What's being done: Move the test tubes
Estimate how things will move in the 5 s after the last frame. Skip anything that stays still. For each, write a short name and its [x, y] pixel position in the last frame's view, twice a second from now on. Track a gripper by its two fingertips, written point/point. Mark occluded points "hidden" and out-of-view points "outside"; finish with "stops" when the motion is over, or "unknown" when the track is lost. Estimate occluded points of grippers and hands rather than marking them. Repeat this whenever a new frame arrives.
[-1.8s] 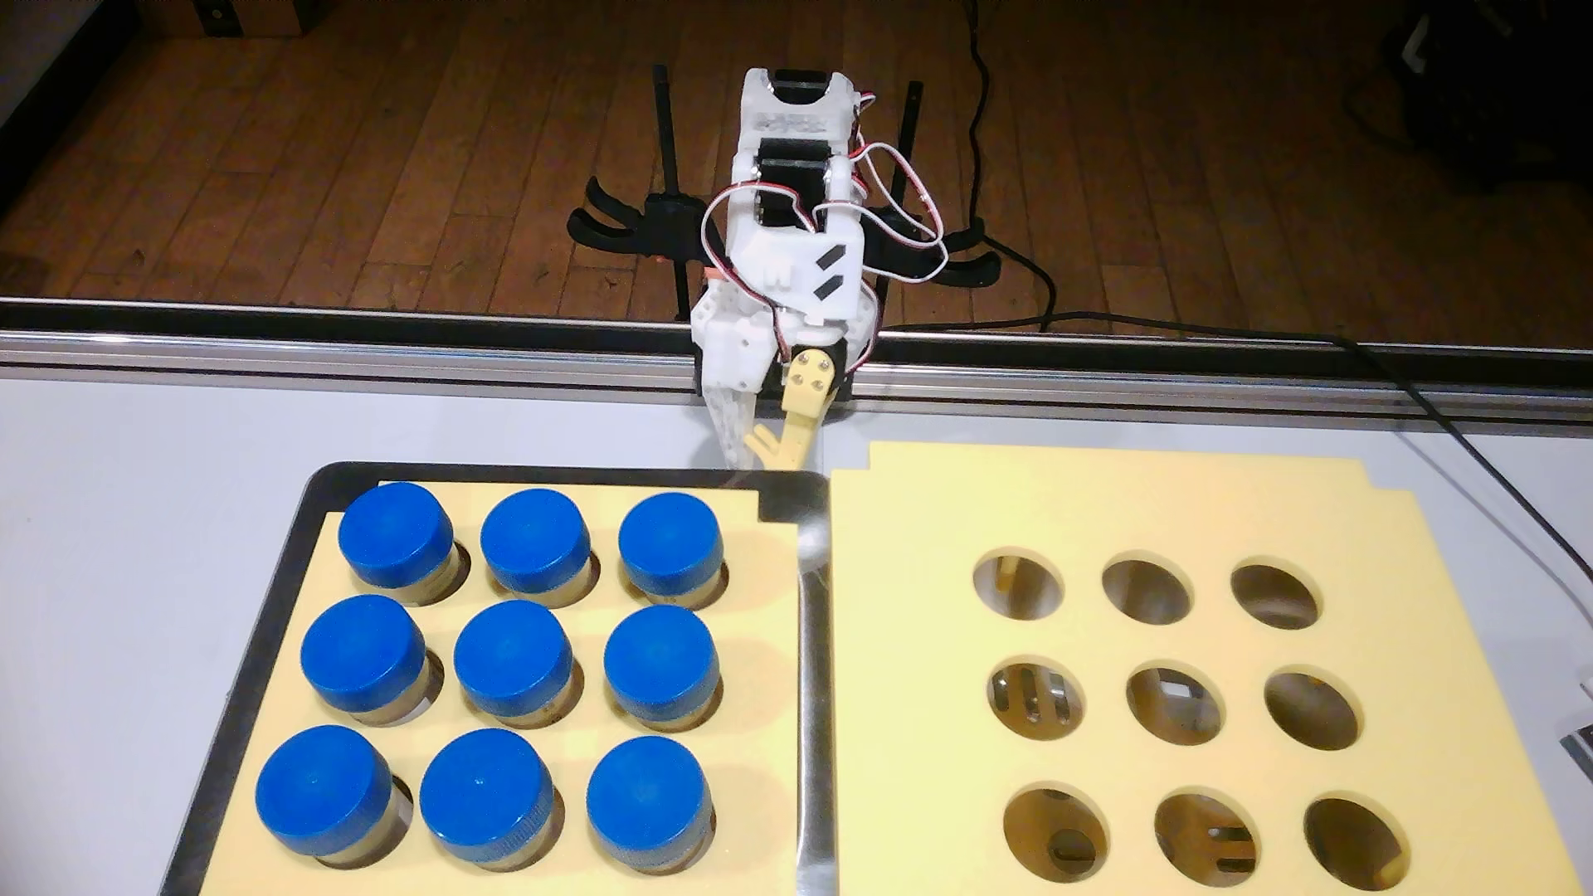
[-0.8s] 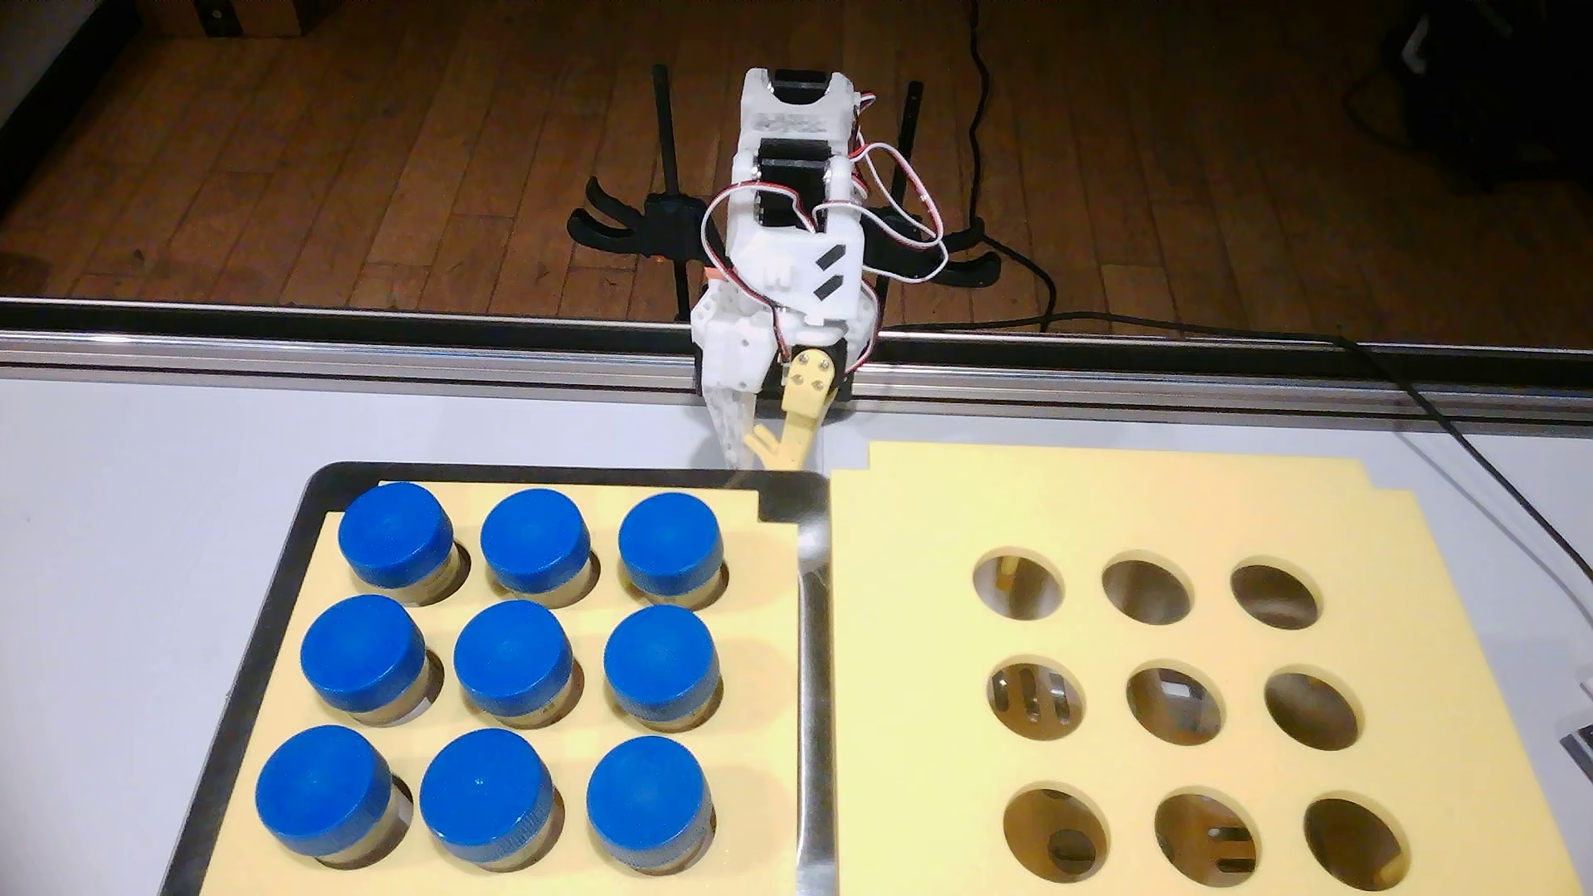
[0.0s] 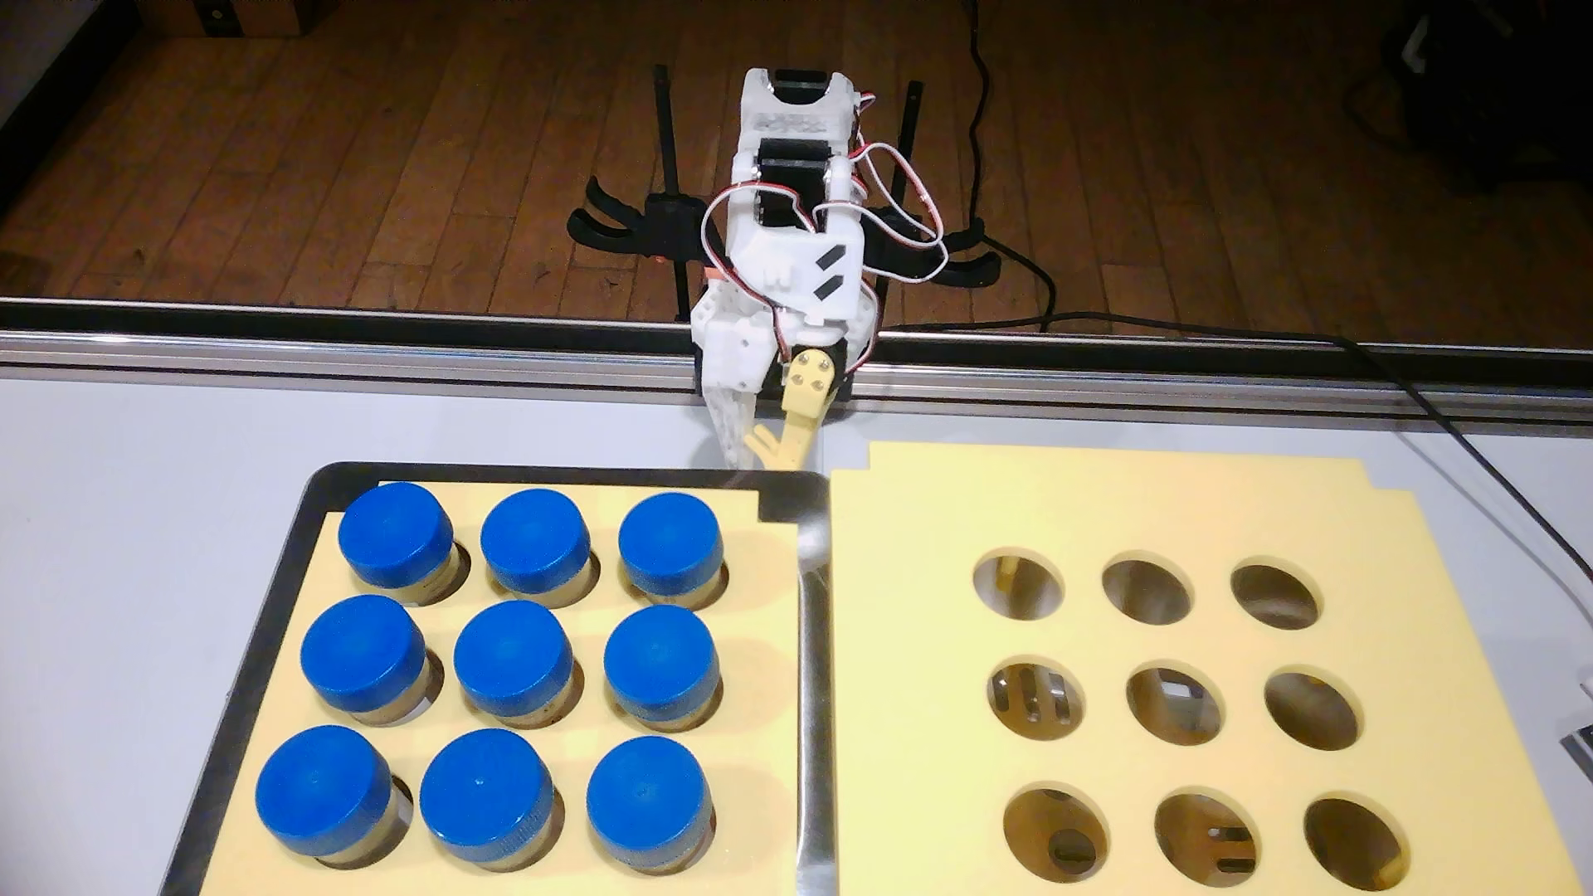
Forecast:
blue-capped test tube: [680, 572] [680, 572] [680, 572] [680, 572] [680, 572] [680, 572] [680, 570] [645, 505] [809, 299] [1271, 349] [1328, 516]
white and yellow gripper: [734, 463]/[779, 473] [734, 463]/[779, 473] [652, 415]/[682, 427] [569, 368]/[585, 380] [568, 373]/[711, 383] [576, 471]/[773, 511] [591, 520]/[744, 559] [568, 452]/[677, 485] [745, 148]/[871, 173] [1265, 242]/[1389, 229] [1353, 489]/[1454, 454]

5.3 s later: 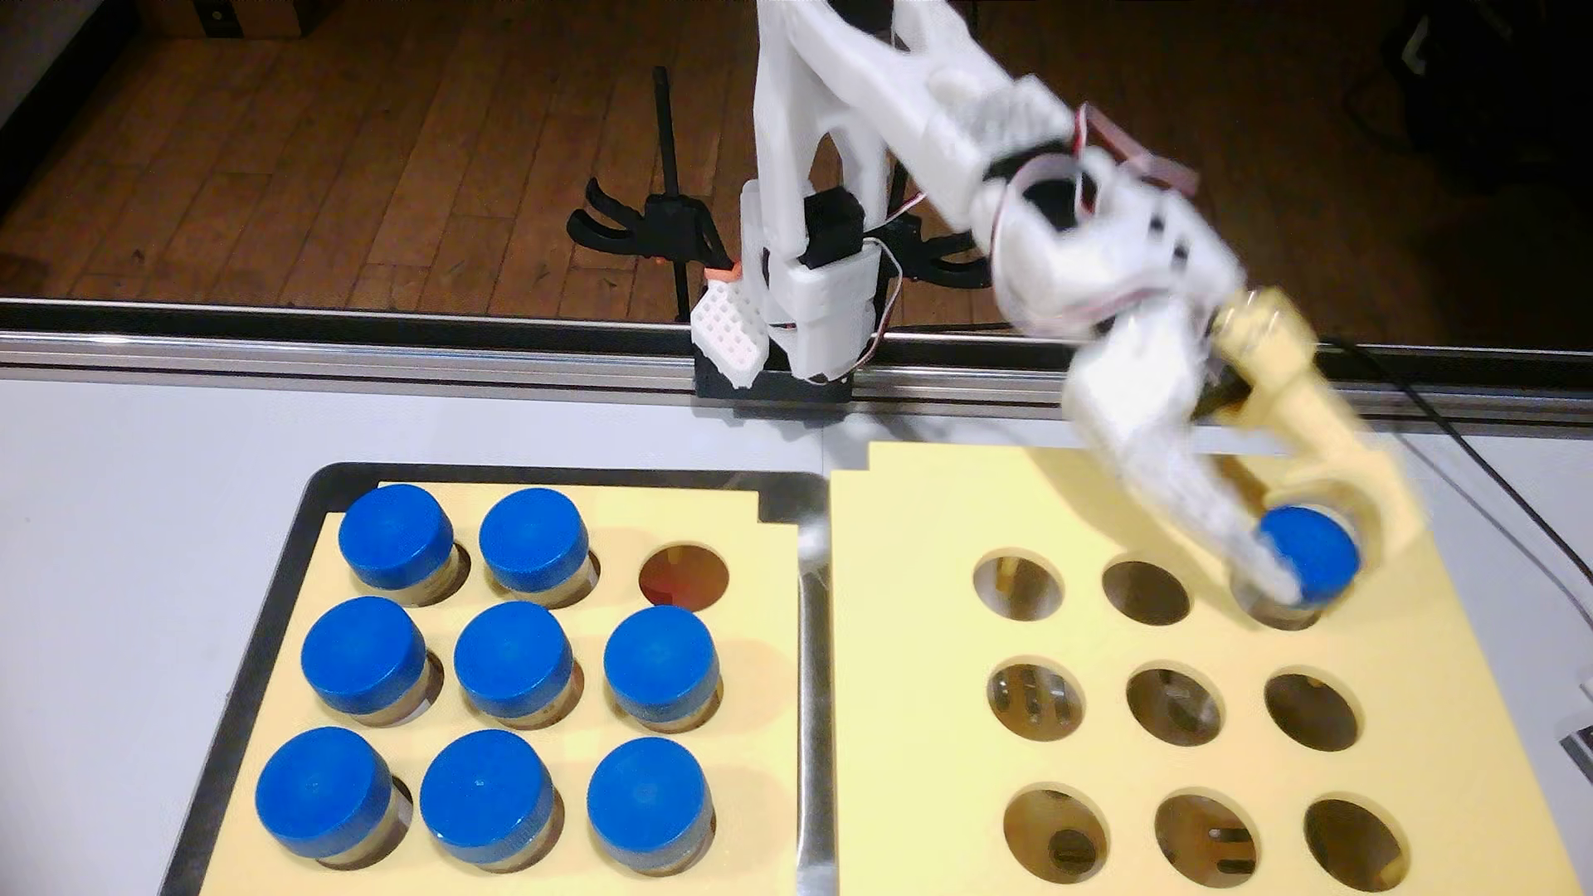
blue-capped test tube: [550, 570] [550, 570] [550, 570] [550, 570] [570, 538] [672, 378] [774, 219] [896, 295] [1023, 430] [1150, 565] [1154, 585]
white and yellow gripper: [1292, 595]/[1394, 545] [1210, 602]/[1414, 503] [549, 291]/[753, 305] [488, 468]/[634, 540] [480, 500]/[631, 548] [577, 302]/[723, 337] [675, 104]/[815, 127] [815, 214]/[941, 224] [965, 401]/[1075, 398] [1115, 587]/[1210, 572] [1013, 533]/[1161, 501]

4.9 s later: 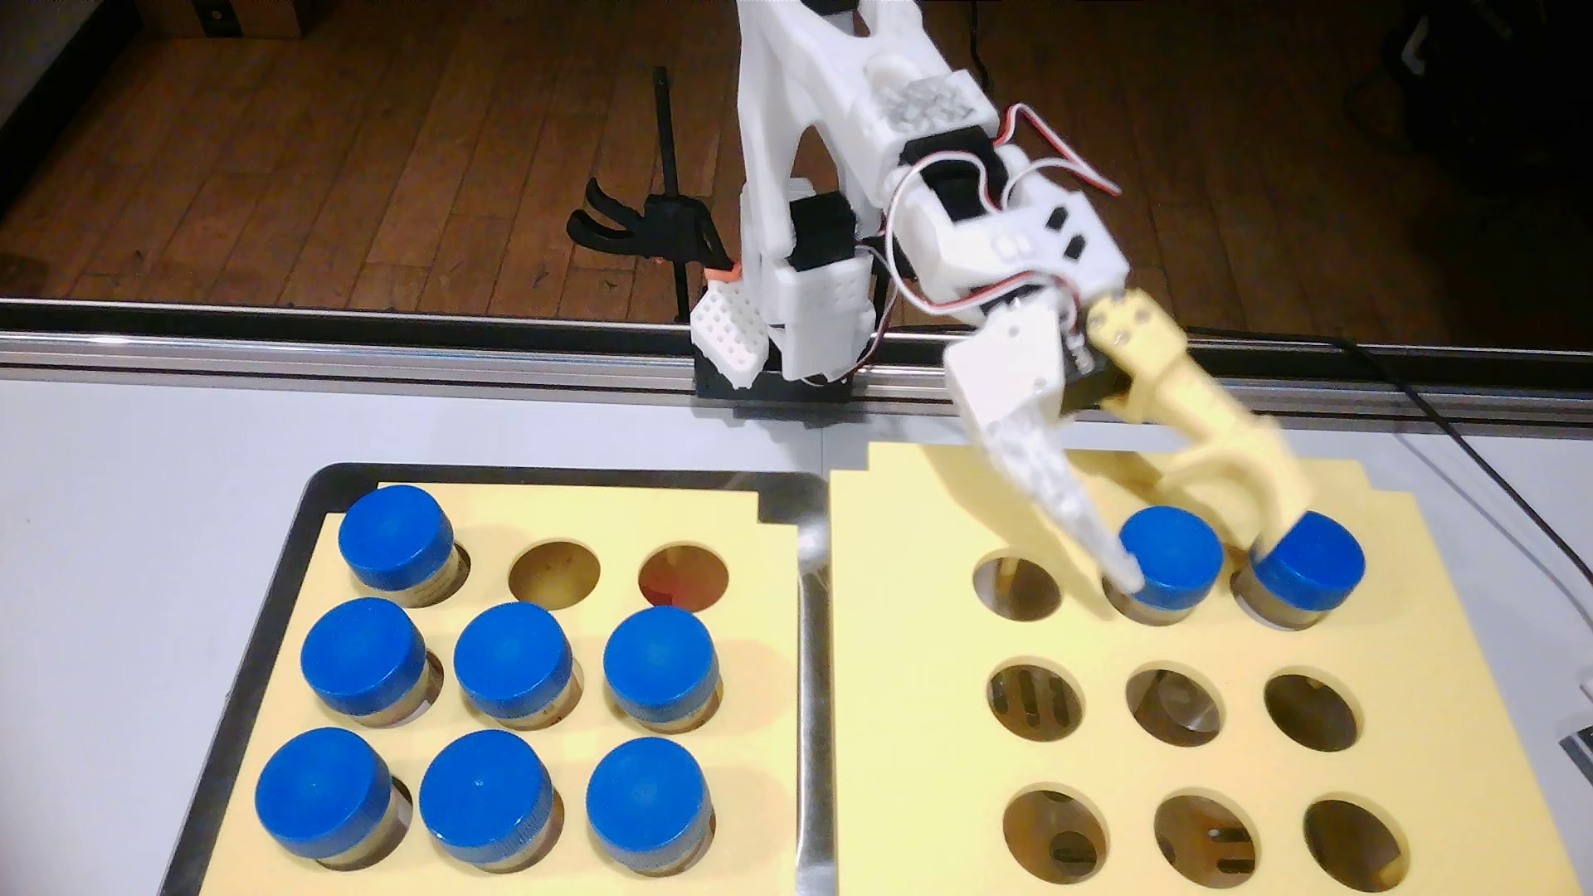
blue-capped test tube: [418, 567] [418, 567] [418, 567] [416, 563] [415, 458] [573, 177] [978, 391] [1003, 506] [1020, 580] stops
white and yellow gripper: [1132, 587]/[1274, 538] [533, 316]/[707, 356] [401, 473]/[533, 548] [339, 521]/[427, 585] [316, 374]/[402, 432] [494, 60]/[613, 61] [906, 332]/[1038, 336] [945, 499]/[1061, 496] [952, 595]/[1099, 577] [651, 500]/[850, 542] [569, 547]/[739, 600]

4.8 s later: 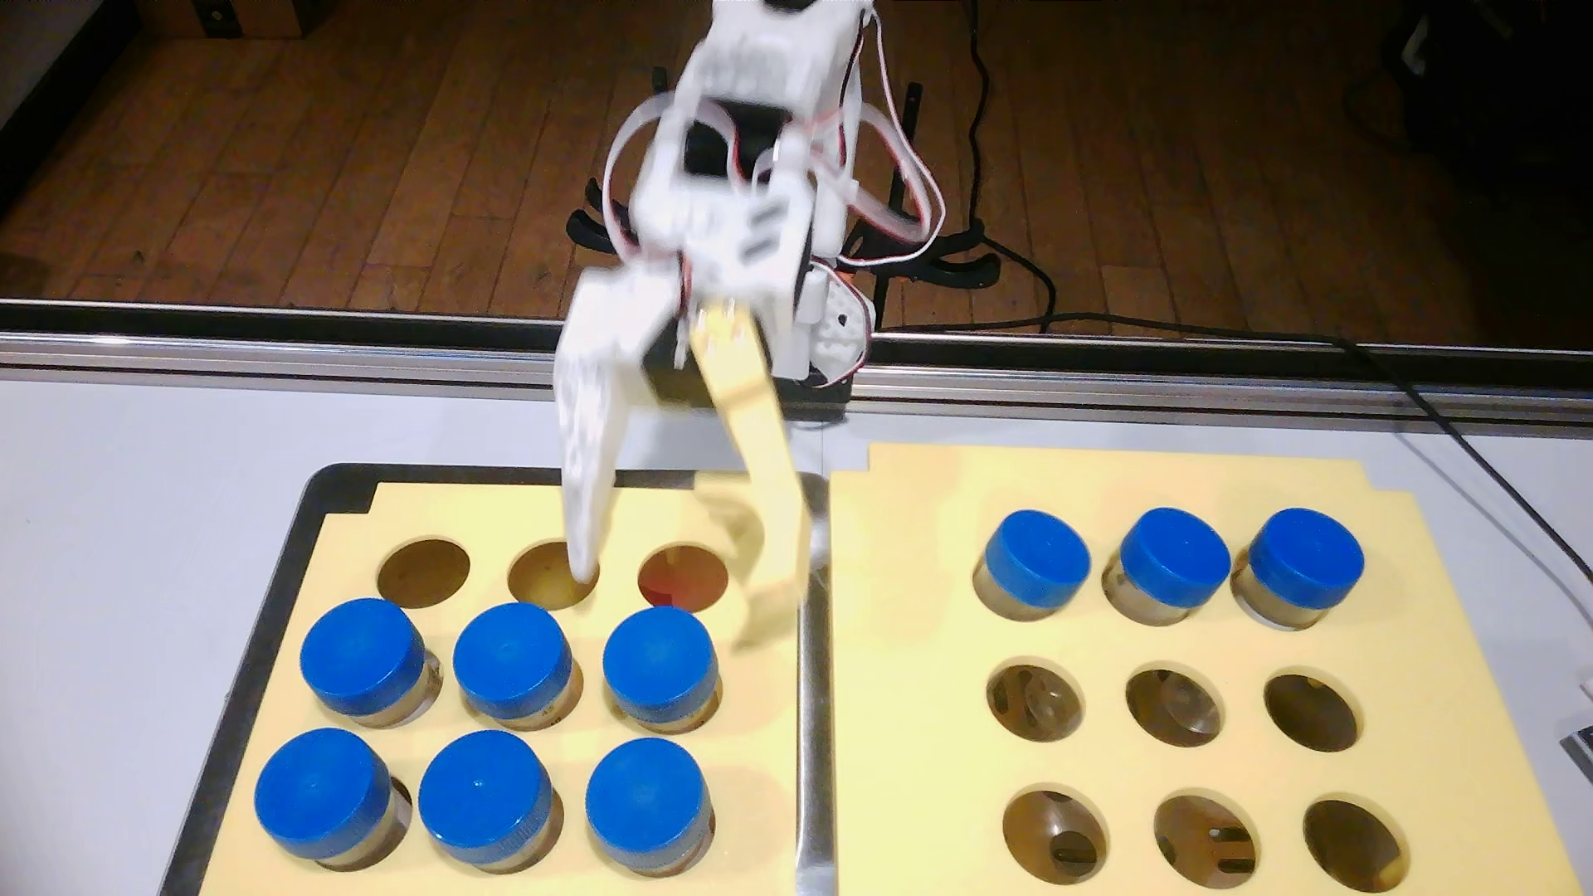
blue-capped test tube: [670, 687] [649, 614] [629, 541] [575, 346] [1054, 470] [1336, 602] [1323, 697] stops
white and yellow gripper: [580, 572]/[759, 627] [552, 508]/[709, 560] [523, 444]/[658, 492] [455, 234]/[577, 274] [995, 411]/[1116, 404] [1329, 587]/[1449, 546] [1356, 695]/[1503, 621] [987, 548]/[1241, 475] [597, 553]/[798, 583] [470, 621]/[614, 675] [431, 641]/[535, 686]

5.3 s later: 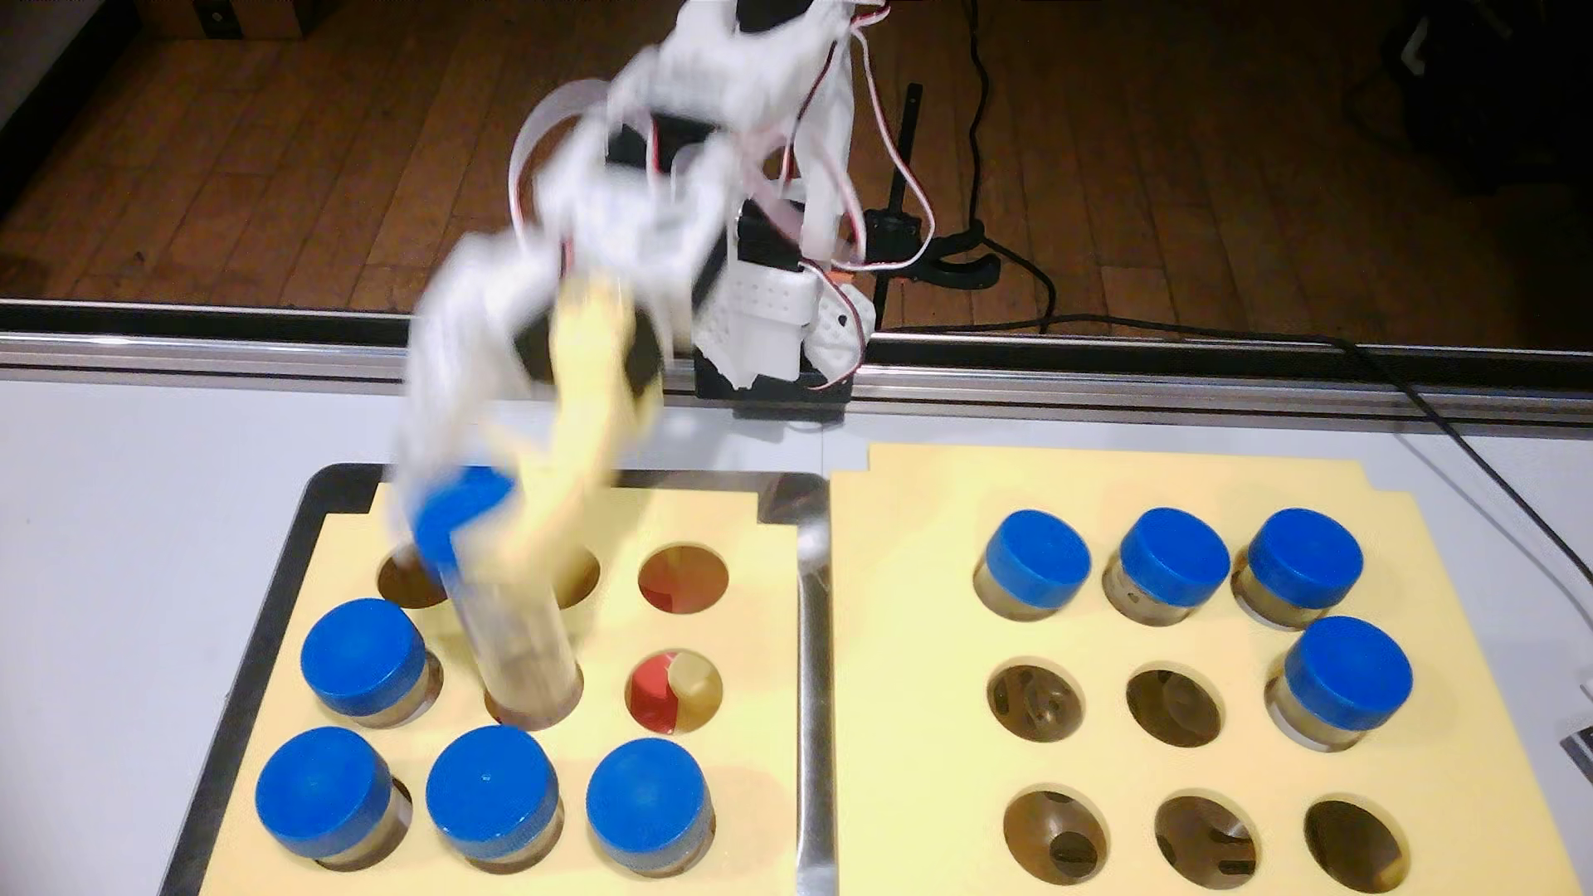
blue-capped test tube: [508, 605] [799, 229] [1176, 536] [1182, 658] [1182, 699] stops
blue-capped test tube: [388, 682] [388, 682] [388, 682] [388, 682] [388, 682] [388, 682] [388, 682] [388, 681] [383, 621] [369, 327] [848, 401]
white and yellow gripper: [403, 528]/[498, 572] [702, 45]/[846, 57] [1115, 475]/[1255, 441] [1158, 655]/[1298, 611] [1082, 623]/[1263, 582] [499, 436]/[698, 491] [354, 573]/[508, 661] [280, 649]/[426, 730] [276, 567]/[378, 628] [237, 119]/[374, 194] [753, 261]/[903, 290]

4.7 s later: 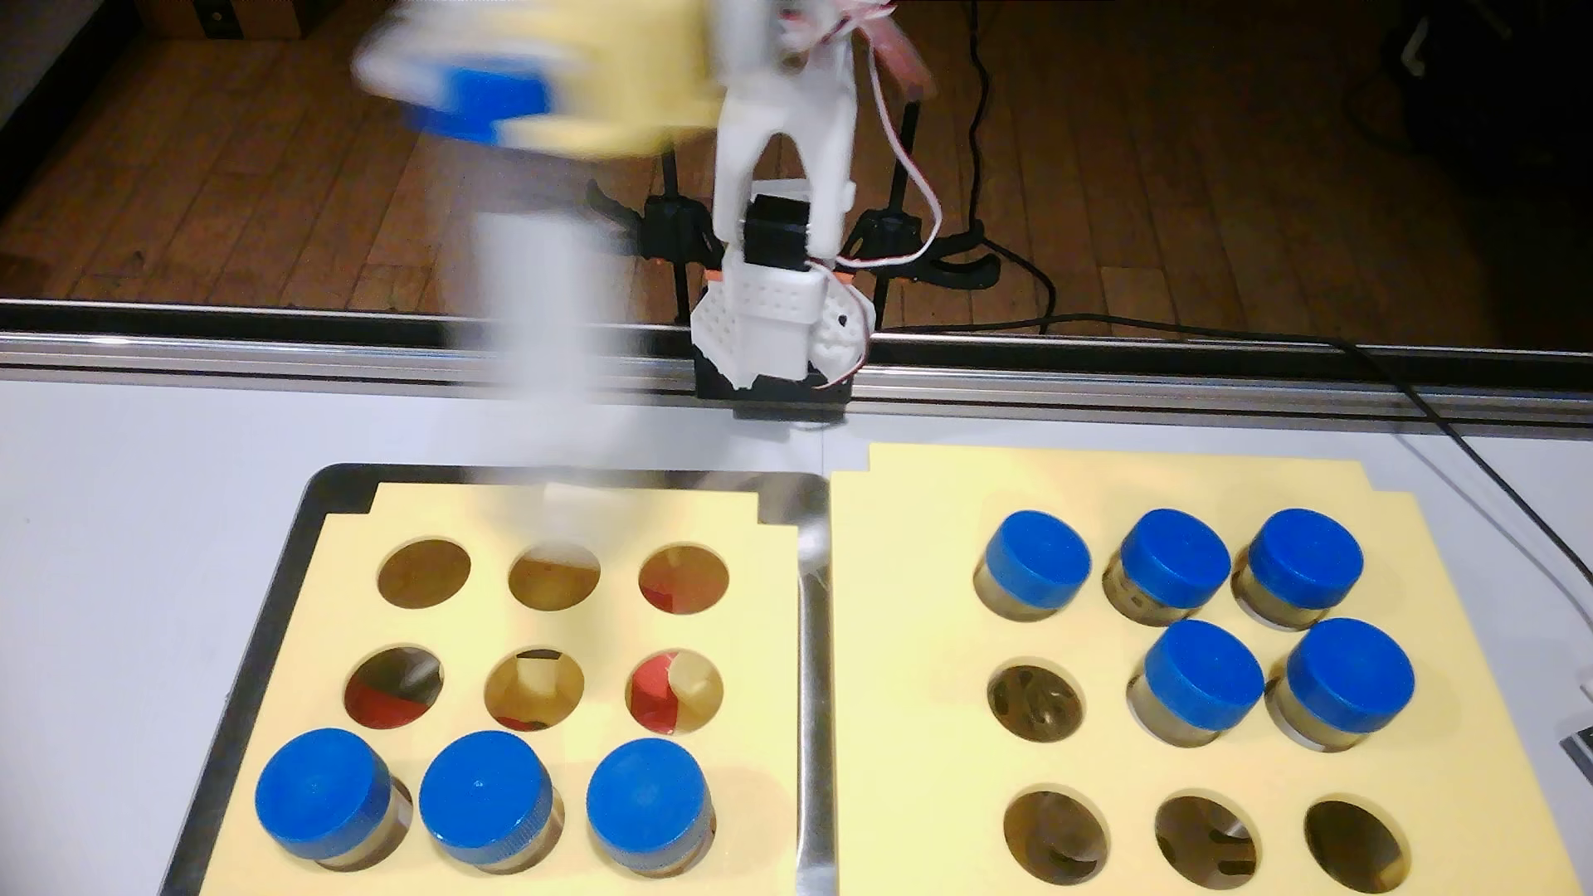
blue-capped test tube: [533, 309] [1058, 463] [1048, 607] [1044, 648] [1041, 689] stops
blue-capped test tube: [660, 821] [660, 821] [660, 821] [660, 821] [660, 821] [660, 821] [662, 821] [660, 815] [656, 716] [970, 586] [1301, 589]
white and yellow gripper: [373, 70]/[533, 134] [1006, 388]/[1150, 393] [1003, 565]/[1138, 567] [881, 610]/[1050, 615] [759, 656]/[963, 662] [633, 737]/[822, 775] [589, 816]/[763, 856] [574, 821]/[704, 853] [553, 662]/[680, 699] [889, 509]/[1032, 516] [1259, 532]/[1393, 512]

